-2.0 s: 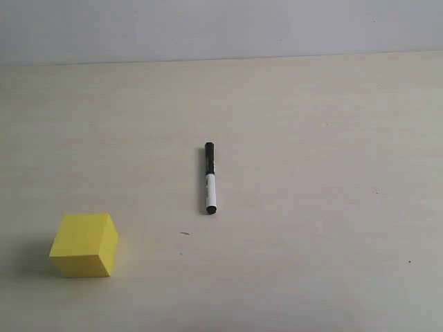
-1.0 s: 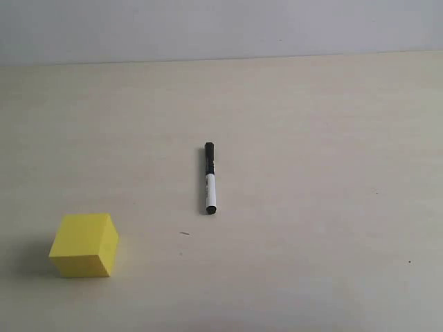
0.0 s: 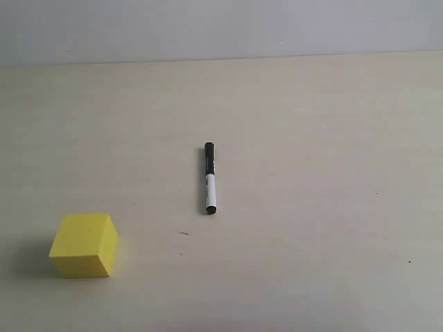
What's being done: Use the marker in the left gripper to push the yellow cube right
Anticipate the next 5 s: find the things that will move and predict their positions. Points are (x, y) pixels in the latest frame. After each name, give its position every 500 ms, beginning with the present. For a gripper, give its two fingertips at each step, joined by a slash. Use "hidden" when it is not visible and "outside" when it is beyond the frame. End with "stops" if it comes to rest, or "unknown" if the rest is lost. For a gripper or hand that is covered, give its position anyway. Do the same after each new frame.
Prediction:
black and white marker: (210, 178) (210, 178) (210, 178) (210, 178) (210, 178) (210, 178) (198, 165) (159, 126) hidden (2, 227) (0, 242)
robot's left gripper: outside (145, 135)/(146, 135) (205, 159)/(214, 160) (200, 171)/(225, 175) (200, 183)/(225, 186) (200, 188)/(225, 191) (206, 190)/(219, 192) (154, 129)/(168, 134) outside outside outside

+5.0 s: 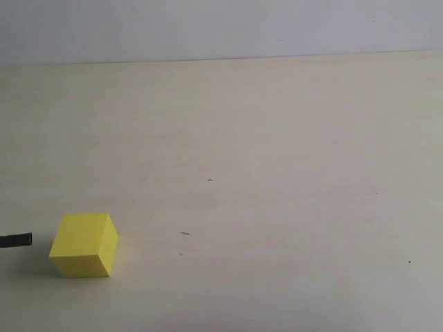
black and white marker: (0, 242) (0, 277) (1, 255) (3, 253) (4, 251) (14, 247) (44, 243) (47, 246) (82, 237) (79, 239) (93, 242)
yellow cube: (84, 246) (84, 246) (84, 246) (84, 246) (84, 246) (93, 245) (127, 243) (136, 243) (159, 242) (172, 242) (183, 245)
robot's left gripper: outside outside outside outside outside outside (16, 242)/(10, 257) (45, 247)/(39, 262) (50, 236)/(46, 251) (62, 238)/(57, 253) (78, 241)/(74, 256)

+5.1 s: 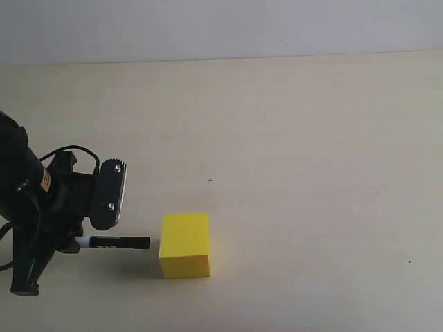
black and white marker: (96, 242) (106, 238) (98, 236) (93, 240) (114, 248) (137, 243) (145, 249) (137, 259) (118, 246) (150, 245) (211, 255)
yellow cube: (185, 246) (188, 246) (190, 246) (190, 246) (206, 246) (222, 247) (227, 247) (228, 247) (228, 247) (265, 251) (307, 256)
robot's left gripper: (77, 240)/(73, 256) (96, 234)/(93, 250) (82, 235)/(80, 251) (85, 241)/(81, 256) (105, 251)/(102, 266) (98, 248)/(96, 264) (115, 255)/(114, 271) (113, 261)/(111, 277) (95, 247)/(92, 262) (154, 241)/(153, 257) (207, 257)/(206, 274)

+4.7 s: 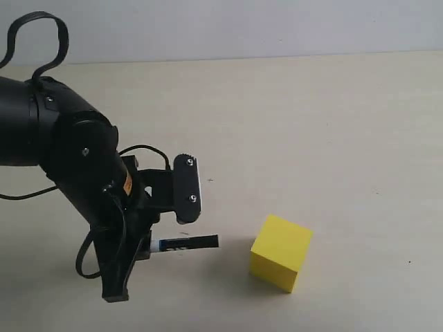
black and white marker: (165, 245) (242, 262) (255, 246) (238, 263) (278, 258) (269, 240) (256, 219) (226, 189) (197, 159) (202, 169) (205, 175)
yellow cube: (281, 253) (325, 259) (335, 255) (345, 250) (367, 252) (370, 251) stops
robot's left gripper: (146, 248)/(145, 264) (218, 261)/(217, 278) (234, 248)/(236, 264) (221, 264)/(222, 280) (259, 259)/(261, 275) (275, 244)/(278, 259) (230, 208)/(239, 219) (196, 161)/(208, 161) (195, 174)/(208, 172) (198, 191)/(211, 189) (203, 197)/(215, 195)

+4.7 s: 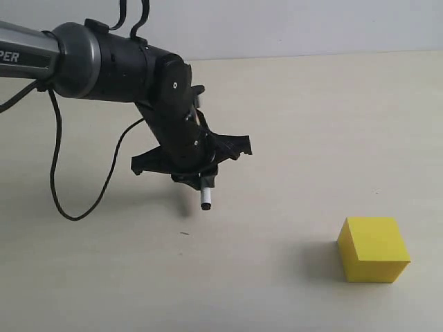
robot's left gripper: (202, 189)/(215, 187) (204, 197)/(216, 195) (201, 197)/(220, 194) (196, 189)/(228, 185) (169, 124)/(169, 124) (93, 140)/(93, 140) outside outside outside outside outside

